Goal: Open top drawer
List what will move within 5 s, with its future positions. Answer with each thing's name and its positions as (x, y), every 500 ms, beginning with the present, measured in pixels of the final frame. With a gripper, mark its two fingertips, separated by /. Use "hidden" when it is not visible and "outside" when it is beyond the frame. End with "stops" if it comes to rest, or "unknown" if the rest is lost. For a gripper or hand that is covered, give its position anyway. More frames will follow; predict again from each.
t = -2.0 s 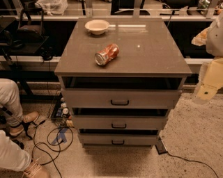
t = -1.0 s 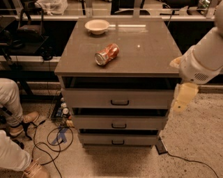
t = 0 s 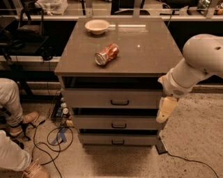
grey drawer with black handle: (121, 91) (121, 91) (121, 91) (121, 91) (121, 91) (121, 93) (121, 95) stops
robot gripper: (159, 121)/(158, 80) (156, 122)/(156, 82) (152, 120)/(152, 83) (148, 119)/(148, 85) (146, 117)/(147, 88) (146, 110)/(147, 99) (147, 109)/(147, 103) (148, 116)/(149, 95) (150, 121)/(150, 88) (153, 124)/(149, 91) (155, 123)/(150, 97)

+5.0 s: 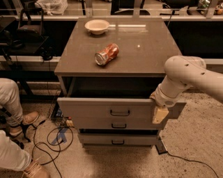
grey drawer with black handle: (121, 96) (122, 100) (122, 106) (122, 106) (122, 106) (122, 106) (122, 105) (122, 108) (122, 111) stops
robot gripper: (155, 123)/(150, 97) (156, 121)/(153, 110) (159, 126)/(155, 116) (159, 126)/(155, 116) (159, 127)/(155, 116) (162, 131)/(156, 113) (171, 143)/(158, 103) (171, 142)/(161, 113) (171, 142)/(164, 123) (171, 142)/(166, 130) (172, 141)/(168, 129)

